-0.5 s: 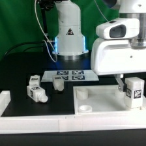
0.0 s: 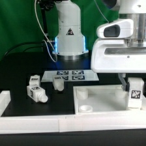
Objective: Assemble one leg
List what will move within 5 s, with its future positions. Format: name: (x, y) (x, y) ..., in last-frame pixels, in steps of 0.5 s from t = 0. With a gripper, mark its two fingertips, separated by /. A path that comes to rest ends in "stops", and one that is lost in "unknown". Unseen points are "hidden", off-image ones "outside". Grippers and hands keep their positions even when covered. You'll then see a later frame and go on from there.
gripper: (129, 90)/(142, 91) (129, 89)/(138, 92) (128, 88)/(137, 93) (122, 87)/outside (125, 89)/outside (130, 89)/(143, 90) (130, 88)/(138, 92) (132, 88)/(137, 92) (123, 87)/outside (120, 92)/outside (127, 92)/(142, 92)

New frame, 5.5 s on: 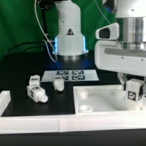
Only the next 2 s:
gripper: (130, 90)/(141, 93) (131, 90)/(137, 93) (135, 90)/(135, 94) (136, 89)/(134, 95) (134, 68)/(134, 73)

